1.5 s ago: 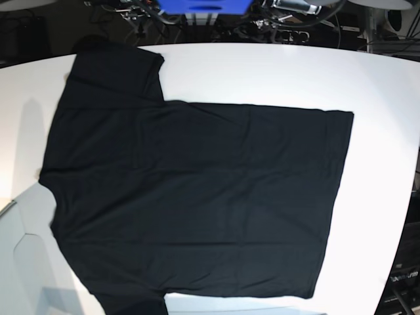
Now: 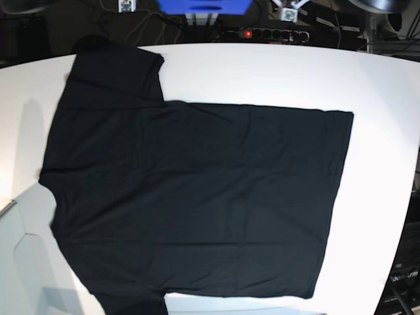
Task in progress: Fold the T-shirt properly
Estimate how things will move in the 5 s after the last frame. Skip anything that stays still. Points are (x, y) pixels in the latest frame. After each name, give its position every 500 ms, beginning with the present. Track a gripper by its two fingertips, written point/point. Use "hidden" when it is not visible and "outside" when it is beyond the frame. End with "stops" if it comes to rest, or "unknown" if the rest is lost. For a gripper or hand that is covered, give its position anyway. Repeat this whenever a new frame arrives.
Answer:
black T-shirt: (186, 189) (186, 189) (186, 189) (186, 189) (186, 189) (186, 189) (186, 187) (187, 186) (188, 187) (189, 204) (191, 220)
robot's left gripper: (279, 11)/(279, 11) (308, 32)/(308, 32) (352, 84)/(334, 87) (361, 112)/(346, 118) (361, 117)/(347, 124) (347, 122)/(346, 122) (347, 115)/(347, 116) (351, 110)/(351, 111) (359, 117)/(358, 118) (370, 152)/(370, 152) (367, 189)/(367, 189)
robot's right gripper: (141, 1)/(140, 1) (126, 27)/(124, 27) (129, 60)/(111, 61) (122, 70)/(103, 72) (105, 70)/(87, 71) (95, 82)/(77, 82) (85, 85)/(67, 84) (89, 84)/(88, 84) (70, 106)/(69, 106) (55, 161)/(53, 161) (74, 211)/(72, 211)

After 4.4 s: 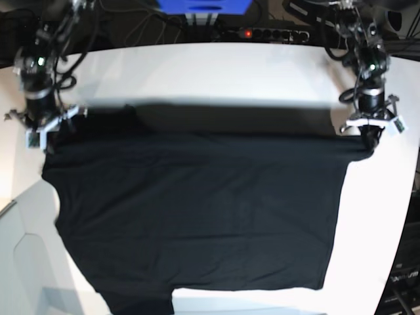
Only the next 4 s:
black T-shirt: (189, 200) (191, 217) (192, 225) (192, 225) (192, 225) (192, 225) (191, 222) (186, 229) (186, 231)
robot's left gripper: (373, 146)/(372, 146) (366, 183)/(365, 184) (355, 192)/(354, 192) (360, 193)/(346, 203) (358, 163)/(340, 174) (340, 171)/(333, 174) (345, 177)/(344, 177) (347, 211)/(345, 212) (345, 208)/(344, 208)
robot's right gripper: (56, 149)/(54, 149) (71, 200)/(69, 200) (82, 224)/(80, 224) (87, 221)/(72, 221) (80, 204)/(61, 206) (59, 176)/(41, 175) (58, 168)/(55, 168) (35, 207)/(32, 207) (37, 211)/(35, 211)

